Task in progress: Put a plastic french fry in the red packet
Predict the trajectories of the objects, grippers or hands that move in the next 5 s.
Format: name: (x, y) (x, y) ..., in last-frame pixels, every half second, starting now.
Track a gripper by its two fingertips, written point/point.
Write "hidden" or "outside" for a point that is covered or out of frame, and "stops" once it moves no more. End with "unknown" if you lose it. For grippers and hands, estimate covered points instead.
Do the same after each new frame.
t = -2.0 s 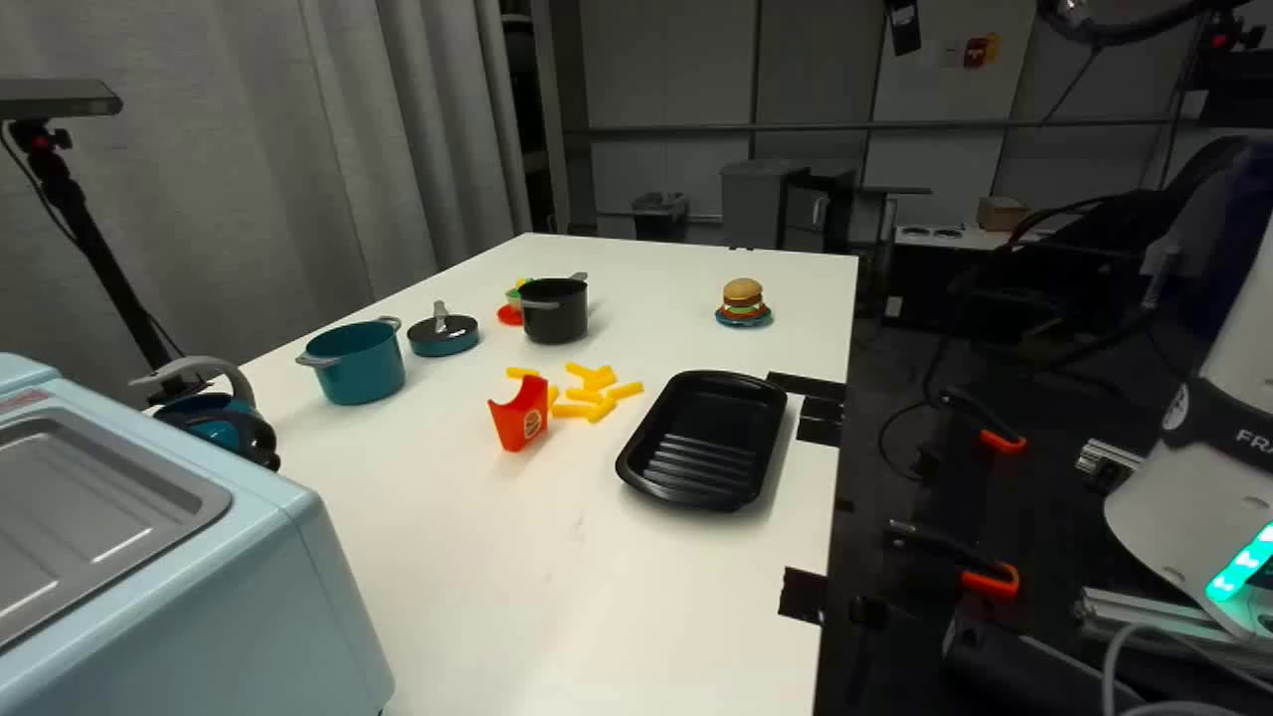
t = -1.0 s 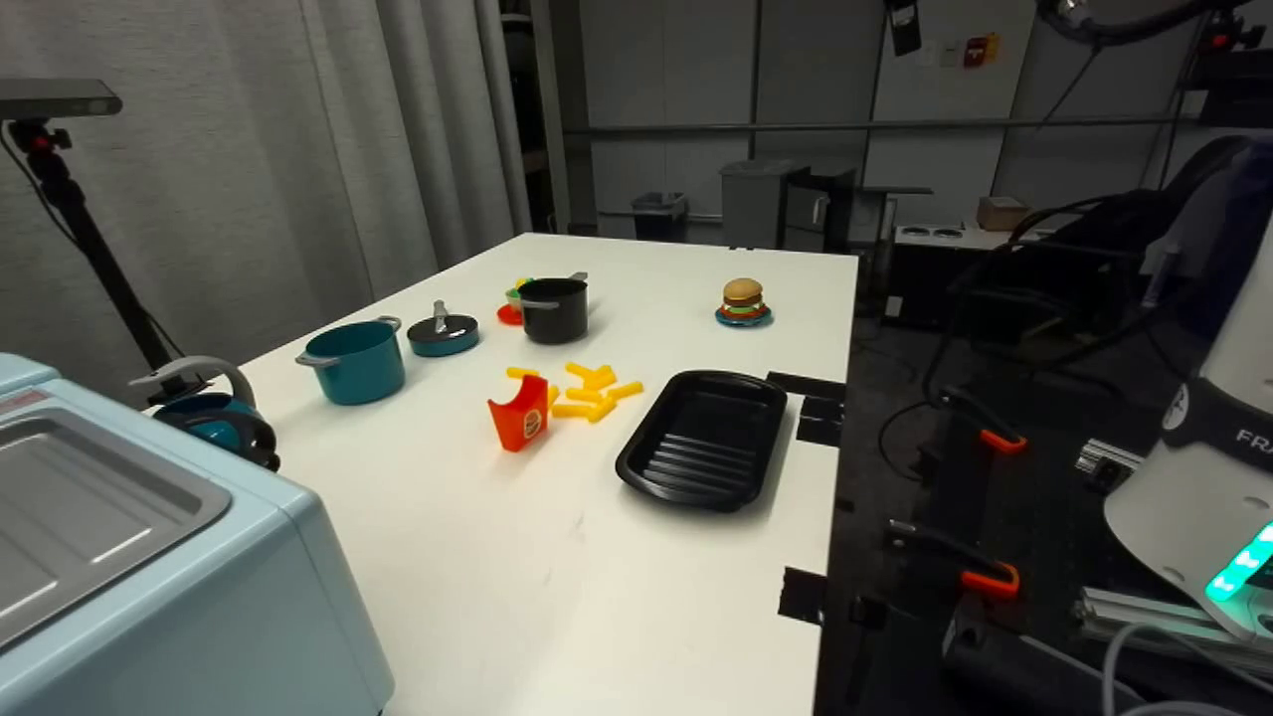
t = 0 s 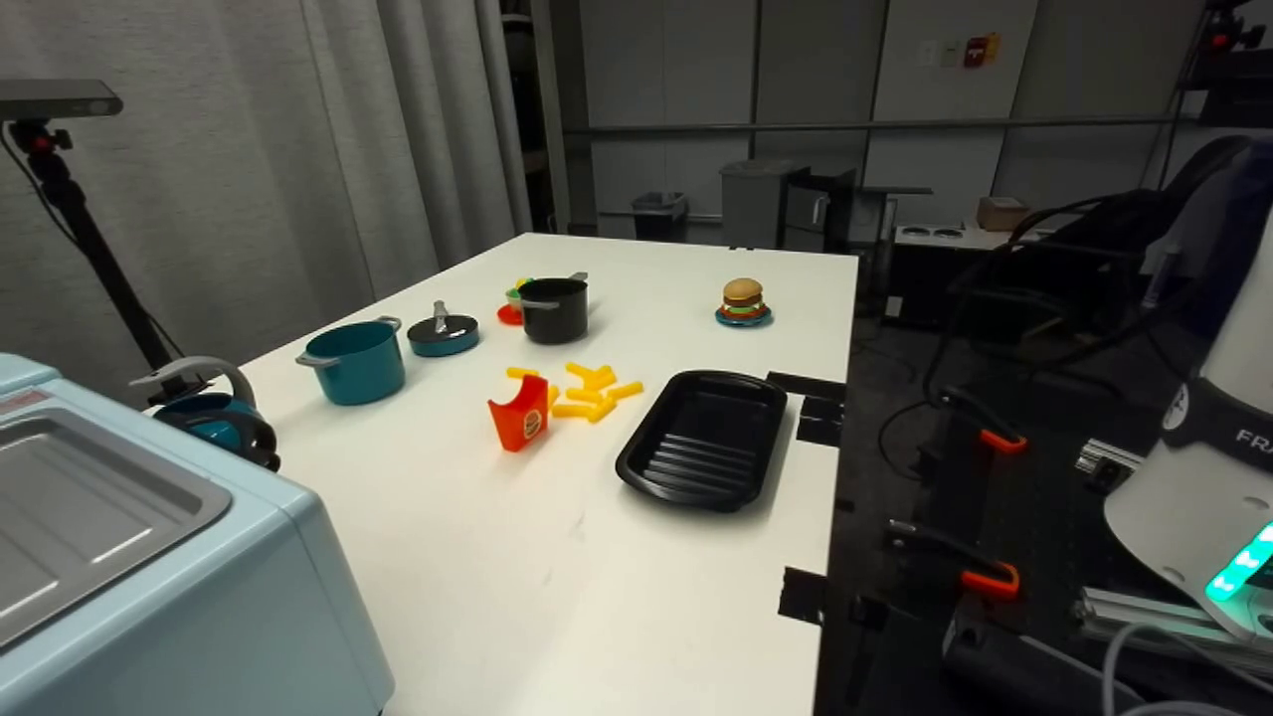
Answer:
gripper: outside outside (737, 19)/(712, 25) (698, 102)/(667, 113) (698, 102)/(667, 113) (650, 157)/(617, 174) (616, 243)/(585, 267) (608, 271)/(577, 296) (612, 290)/(583, 316) (606, 341)/(579, 372) (601, 376)/(579, 411)

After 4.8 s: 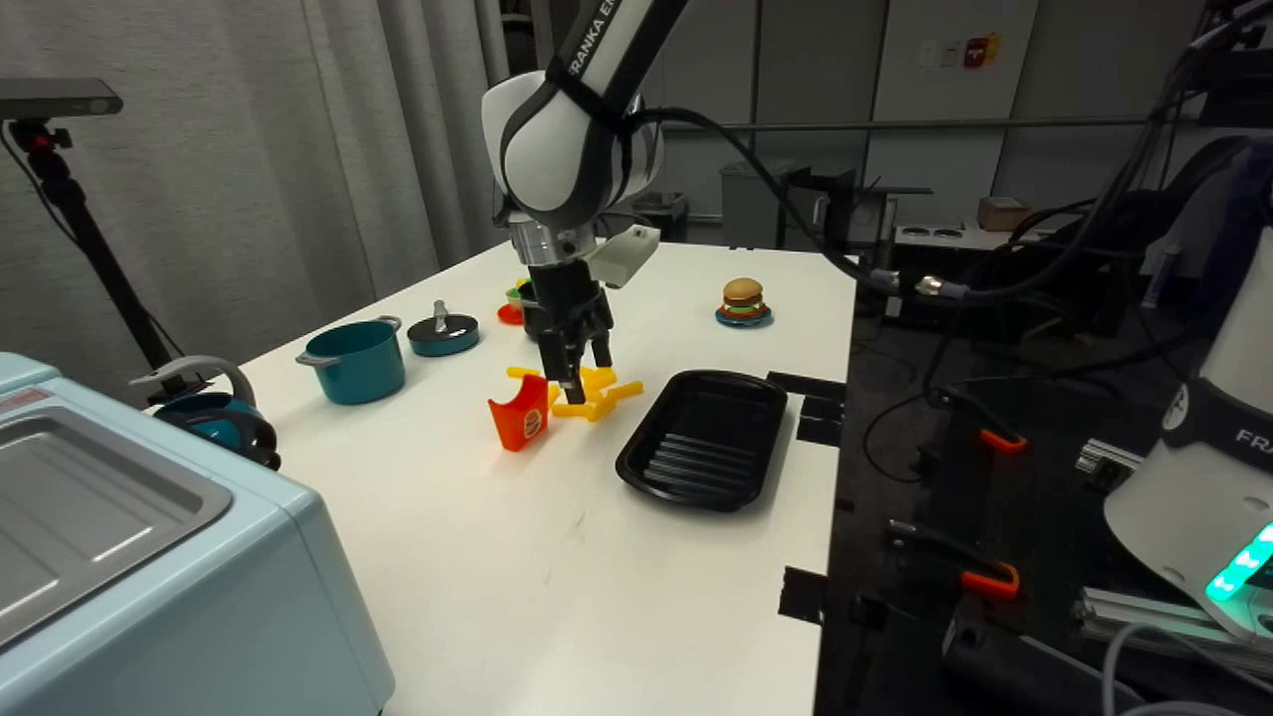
yellow plastic french fry: (575, 410) (572, 410) (569, 410) (568, 410) (572, 411) (596, 403) (587, 375) (557, 339) (535, 319) (516, 303) (513, 308)
gripper: (604, 364)/(579, 399) (593, 384)/(574, 420) (571, 393)/(553, 430) (553, 405)/(538, 437) (557, 409)/(552, 419) (575, 402)/(572, 407) (585, 376)/(582, 382) (543, 333)/(539, 338) (520, 299)/(516, 303) (495, 296)/(490, 301) (496, 299)/(491, 303)

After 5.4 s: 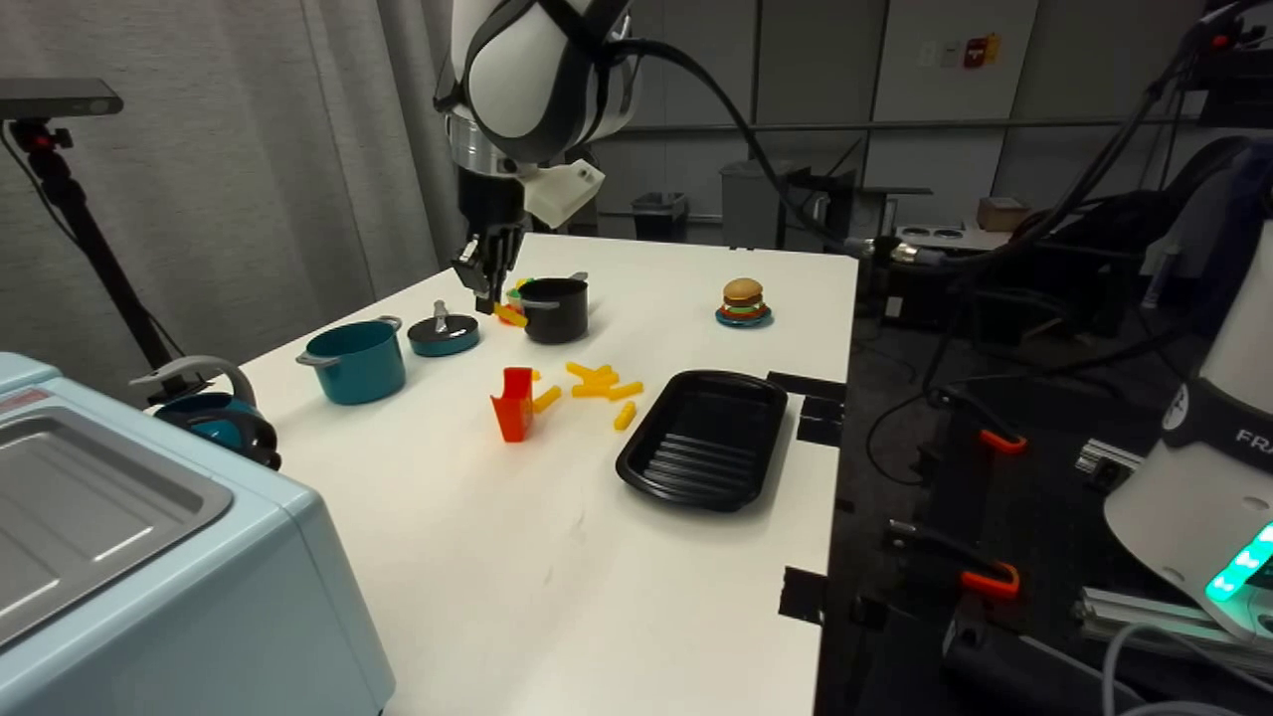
yellow plastic french fry: (509, 316) (479, 331) (472, 351) (468, 370) (480, 374) (492, 378) (500, 376) (503, 380) (503, 380) hidden hidden
gripper: (491, 304)/(486, 309) (461, 320)/(455, 325) (445, 335)/(440, 341) (447, 361)/(442, 367) (455, 370)/(451, 376) (472, 368)/(467, 375) (479, 366)/(475, 372) (483, 370)/(479, 376) (486, 367)/(477, 379) (494, 351)/(468, 385) (493, 340)/(463, 379)

